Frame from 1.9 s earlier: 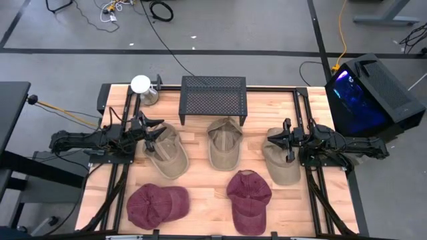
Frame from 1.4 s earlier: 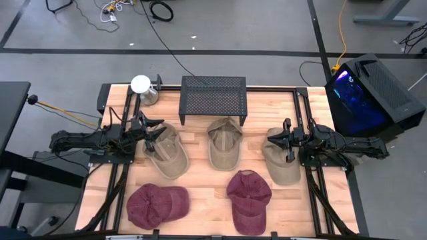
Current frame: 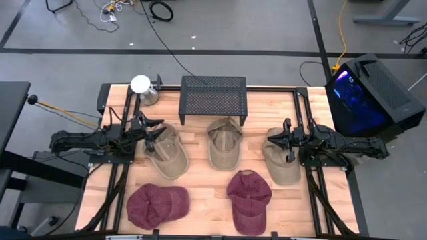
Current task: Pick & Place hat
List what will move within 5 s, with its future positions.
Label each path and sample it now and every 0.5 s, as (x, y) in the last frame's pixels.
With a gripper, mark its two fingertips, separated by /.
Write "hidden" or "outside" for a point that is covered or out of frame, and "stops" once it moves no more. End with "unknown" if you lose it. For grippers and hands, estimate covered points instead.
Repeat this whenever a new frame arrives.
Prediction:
robot's left gripper: (164, 121)/(166, 128) (164, 121)/(166, 128) (164, 121)/(166, 128) (164, 121)/(166, 128) (164, 121)/(166, 128) (164, 121)/(166, 128) (164, 121)/(166, 128) (164, 121)/(166, 128) (167, 132)/(167, 139) stops

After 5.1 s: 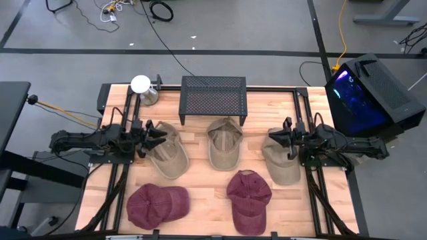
robot's left gripper: (167, 134)/(165, 140) (163, 127)/(161, 133) (159, 124)/(159, 128) (154, 123)/(154, 123) (160, 125)/(160, 125) (169, 129)/(168, 129) (168, 132)/(168, 132) stops
robot's right gripper: (270, 135)/(270, 134) (278, 122)/(278, 121) (286, 115)/(285, 115) (280, 111)/(280, 111) (268, 115)/(268, 115) (258, 125)/(258, 125) (253, 131)/(253, 131) (258, 138)/(258, 138) (264, 142)/(264, 142) (273, 145)/(273, 145) (281, 147)/(281, 146)

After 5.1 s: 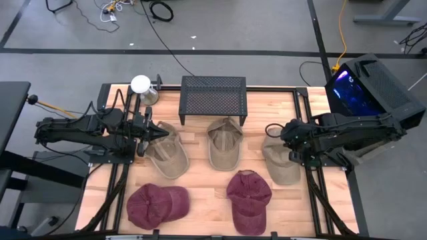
tan baseball cap: (281, 155) (281, 155) (281, 155) (281, 155) (281, 155) (281, 155) (280, 155) (278, 152) (276, 149) (270, 143) (259, 132)
robot's right gripper: (284, 146)/(284, 146) (285, 148)/(287, 139) (285, 149)/(286, 139) (283, 148)/(284, 138) (285, 148)/(285, 139) (285, 145)/(283, 135) (284, 142)/(283, 140) (284, 146)/(284, 146) (281, 141)/(281, 141) (278, 137)/(278, 137) (272, 129)/(272, 129)

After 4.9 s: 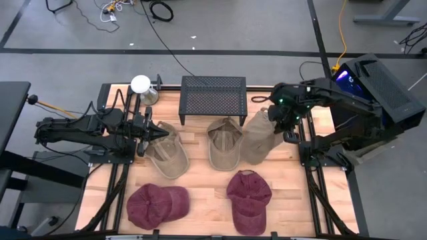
tan baseball cap: (262, 135) (251, 119) (240, 104) (232, 89) (224, 87) (223, 85) (227, 83) (233, 82) (235, 86) (234, 91) (232, 92)
robot's right gripper: (274, 132)/(274, 132) (260, 112)/(260, 112) (246, 92)/(246, 92) (240, 80)/(240, 80) (236, 76)/(236, 76) (234, 76)/(234, 76) (239, 71)/(239, 71) (244, 76)/(244, 76) (246, 79)/(246, 79) (244, 85)/(244, 85) (241, 87)/(241, 87)

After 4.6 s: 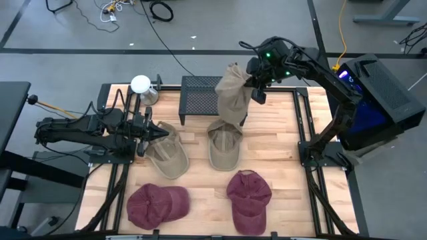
robot's right gripper: (244, 85)/(244, 85) (240, 85)/(240, 85) (236, 80)/(236, 80) (236, 73)/(236, 73) (233, 70)/(233, 70) (232, 72)/(232, 72) stops

